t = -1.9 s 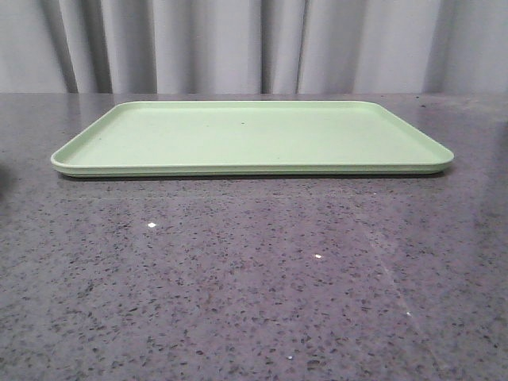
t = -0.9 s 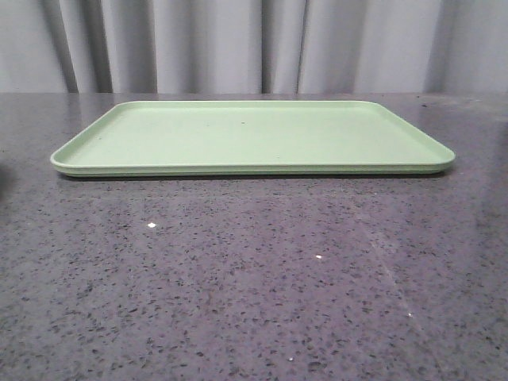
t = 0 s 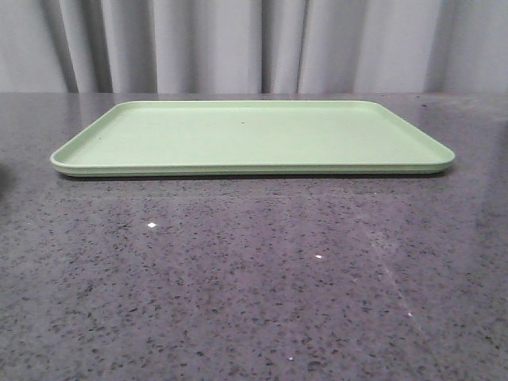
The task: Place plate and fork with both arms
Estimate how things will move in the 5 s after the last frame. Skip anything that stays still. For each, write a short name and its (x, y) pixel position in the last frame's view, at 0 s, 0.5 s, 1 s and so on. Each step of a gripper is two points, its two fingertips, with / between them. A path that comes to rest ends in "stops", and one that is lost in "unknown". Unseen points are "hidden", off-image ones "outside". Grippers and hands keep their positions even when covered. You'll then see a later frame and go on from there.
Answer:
pale pink plate: hidden hidden hidden hidden hidden hidden hidden hidden (19, 148) (76, 113) (132, 77)
robot's left gripper: outside outside outside outside outside outside outside outside outside outside (6, 82)/(8, 80)

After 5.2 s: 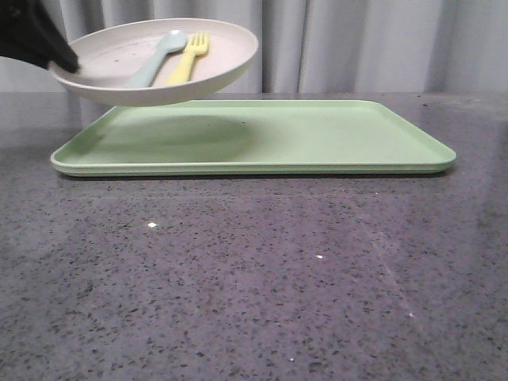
pale pink plate: (155, 63) (244, 87) (242, 116) (243, 127) stops
yellow plastic fork: (187, 60) (268, 83) (266, 112) (267, 125) (267, 125) (267, 125) (267, 125) (267, 125) (267, 125) (267, 125) (273, 123)
light blue plastic spoon: (156, 60) (239, 83) (239, 112) (240, 122) stops
robot's left gripper: (79, 73)/(81, 72) (171, 104)/(173, 103) (173, 136)/(176, 135) (163, 141)/(187, 125) (126, 71)/(155, 56) outside outside stops
robot's right gripper: outside outside outside outside outside outside outside (257, 66)/(304, 71) (249, 117)/(294, 120) (248, 136)/(292, 139) (266, 138)/(274, 139)

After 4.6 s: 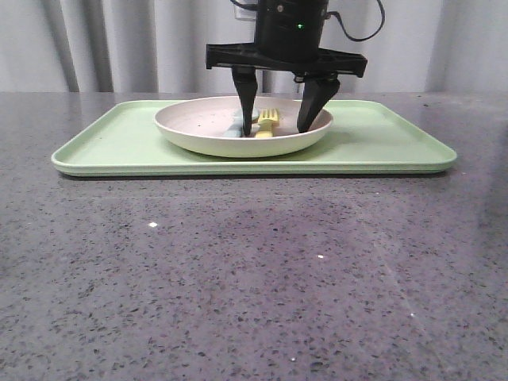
yellow plastic fork: (267, 125) (274, 123) (292, 83) (344, 25) (396, 61) (388, 108) (372, 136) (369, 141) stops
robot's right gripper: (248, 137)/(292, 139) (266, 138)/(273, 139) (273, 103)/(280, 103) (325, 21)/(332, 21) (384, 76)/(392, 76) (373, 124)/(380, 124) (356, 131)/(387, 131) (369, 72)/(403, 73) (434, 9)/(474, 13) outside outside

